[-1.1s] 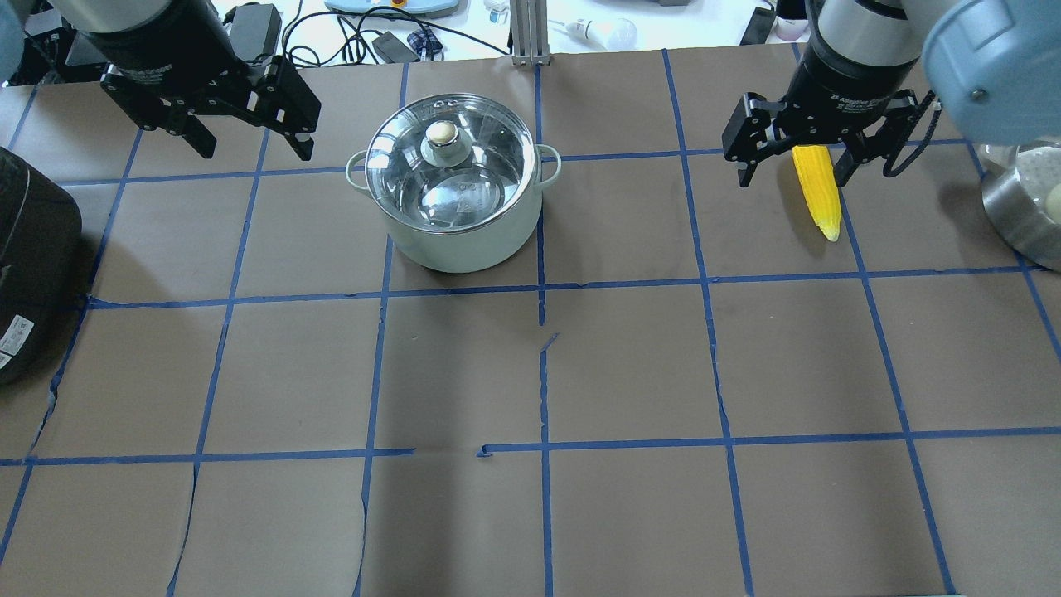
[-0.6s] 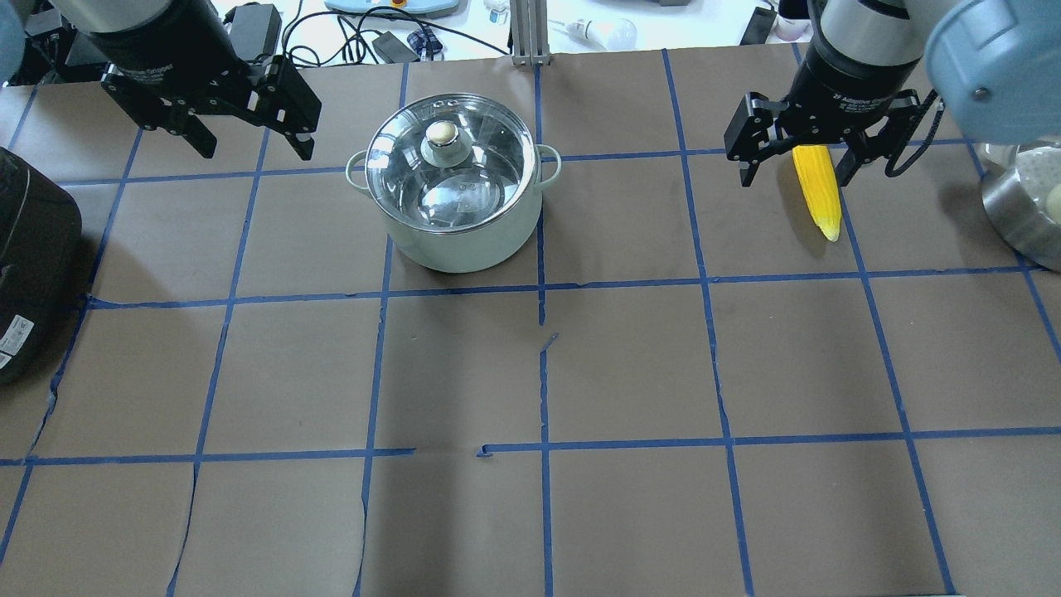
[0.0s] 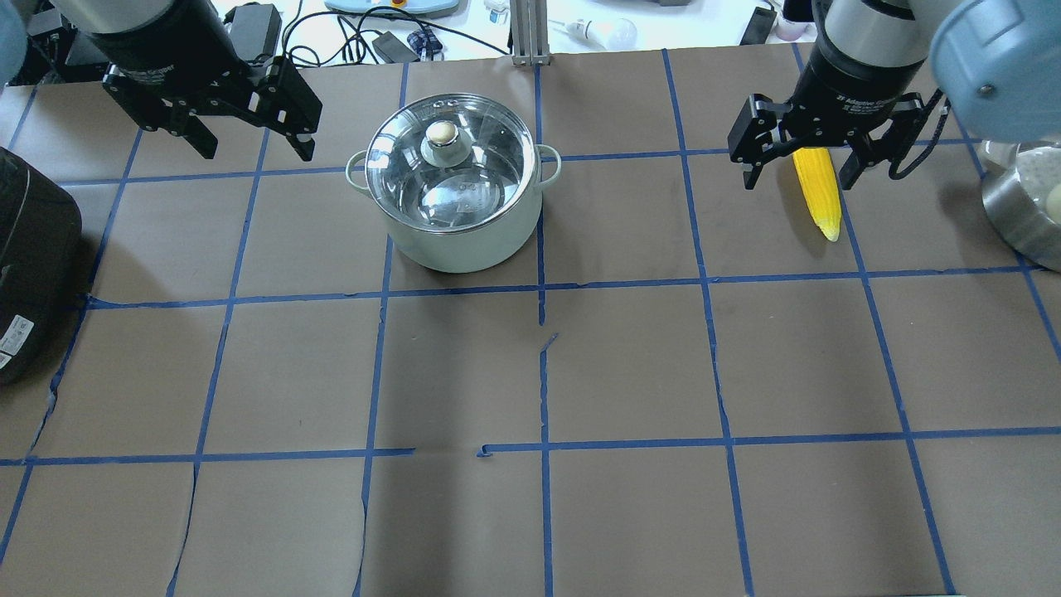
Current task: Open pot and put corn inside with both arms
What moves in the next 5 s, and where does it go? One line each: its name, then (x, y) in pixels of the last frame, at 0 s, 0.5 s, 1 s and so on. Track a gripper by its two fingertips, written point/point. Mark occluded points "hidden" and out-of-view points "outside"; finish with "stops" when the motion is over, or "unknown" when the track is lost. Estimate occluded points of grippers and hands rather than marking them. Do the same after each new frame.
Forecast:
glass pot lid: (451, 161) (451, 161) (451, 161) (451, 161) (451, 161) (451, 161) (451, 161) (447, 157) (424, 150) (279, 146) (204, 199)
yellow corn cob: (817, 187) (817, 187) (817, 187) (817, 187) (817, 187) (817, 187) (817, 187) (819, 186) (819, 179) (804, 133) (691, 108)
robot's left gripper: (219, 153)/(308, 154) (216, 152)/(305, 153) (214, 143)/(303, 142) (290, 116)/(369, 107) (383, 118)/(449, 108) (408, 134)/(469, 123) (417, 142)/(472, 133) (426, 145)/(462, 139) (406, 123)/(440, 117) (266, 119)/(303, 114) (167, 191)/(201, 189)
robot's right gripper: (751, 182)/(838, 183) (747, 182)/(834, 184) (744, 183)/(831, 185) (747, 182)/(833, 183) (782, 161)/(859, 166) (802, 165)/(867, 166) (790, 181)/(847, 179) (792, 194)/(845, 190) (808, 183)/(834, 180) (790, 142)/(817, 140) (651, 99)/(675, 98)

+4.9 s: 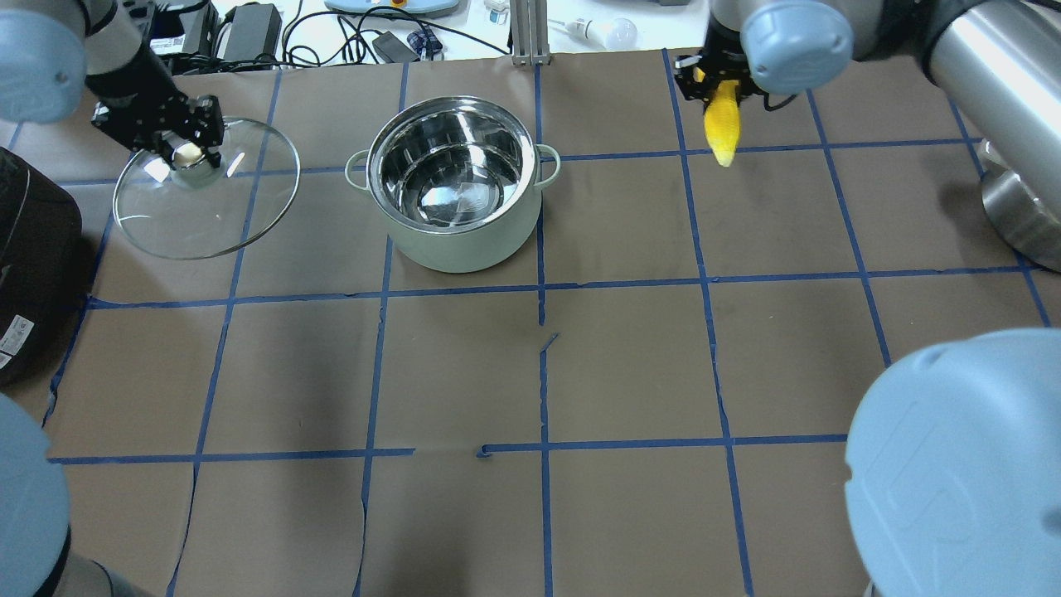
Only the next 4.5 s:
glass pot lid: (207, 187) (190, 259) (216, 272) (225, 276) (229, 281) stops
yellow corn cob: (721, 108) (528, 116) (453, 161) (450, 174) stops
robot's left gripper: (173, 179)/(208, 176) (165, 246)/(196, 244) (193, 258)/(222, 256) (203, 262)/(232, 260) (203, 263)/(235, 262) (185, 250)/(240, 249) (177, 205)/(241, 199) (237, 184)/(309, 174) (226, 192)/(308, 183) (217, 179)/(305, 174)
robot's right gripper: (675, 104)/(699, 102) (510, 119)/(534, 117) (445, 159)/(467, 157) (430, 166)/(471, 162) (419, 149)/(481, 143) (478, 114)/(548, 112) (600, 125)/(677, 131) (685, 161)/(770, 161) (755, 184)/(843, 179) (770, 188)/(858, 184)

